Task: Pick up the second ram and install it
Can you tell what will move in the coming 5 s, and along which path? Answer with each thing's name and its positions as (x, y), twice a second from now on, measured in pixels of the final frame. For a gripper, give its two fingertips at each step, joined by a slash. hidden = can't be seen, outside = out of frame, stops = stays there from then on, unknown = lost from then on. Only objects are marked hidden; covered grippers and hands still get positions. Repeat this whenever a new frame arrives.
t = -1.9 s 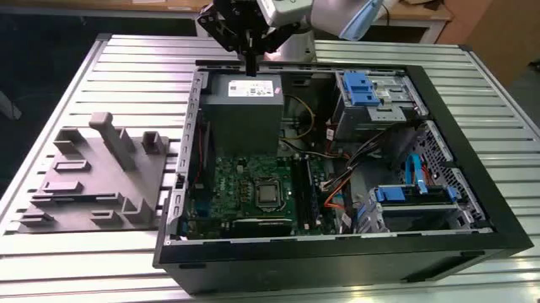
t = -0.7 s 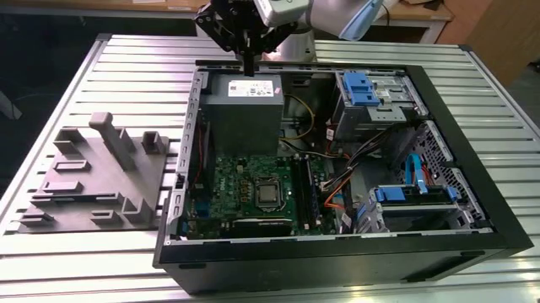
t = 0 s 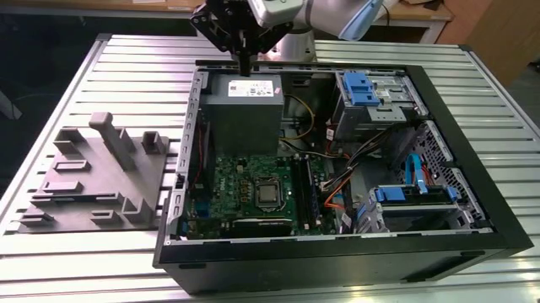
gripper: (248, 80)/(247, 80) (243, 80)/(243, 80) (235, 80)/(235, 80) (226, 81)/(226, 81) (216, 81)/(216, 81) (206, 82)/(206, 82) (199, 82)/(198, 82) (190, 83)/(190, 83) (178, 84)/(177, 84) (166, 85)/(165, 85) (154, 86)/(154, 86)

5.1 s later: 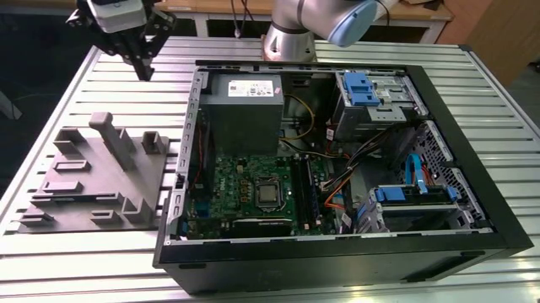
gripper: (152, 86)/(151, 86) (142, 86)/(142, 86) (133, 87)/(133, 87) (124, 87)/(123, 87) (113, 88)/(113, 88) (105, 88)/(104, 88) (100, 90)/(100, 90) (97, 93)/(97, 93) (95, 97)/(95, 97) (93, 102)/(93, 102) (90, 108)/(90, 108)

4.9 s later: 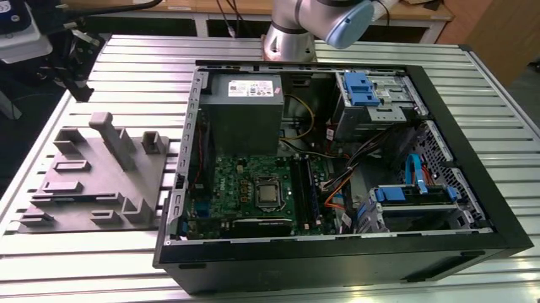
gripper: (91, 107)/(90, 107) (88, 112)/(87, 112) (85, 116)/(85, 116) (82, 121)/(82, 121) (80, 126)/(80, 126) (78, 130)/(78, 130) (74, 135)/(74, 135) (70, 141)/(70, 141) (67, 148)/(67, 148) (63, 154)/(63, 154) (62, 159)/(61, 159)

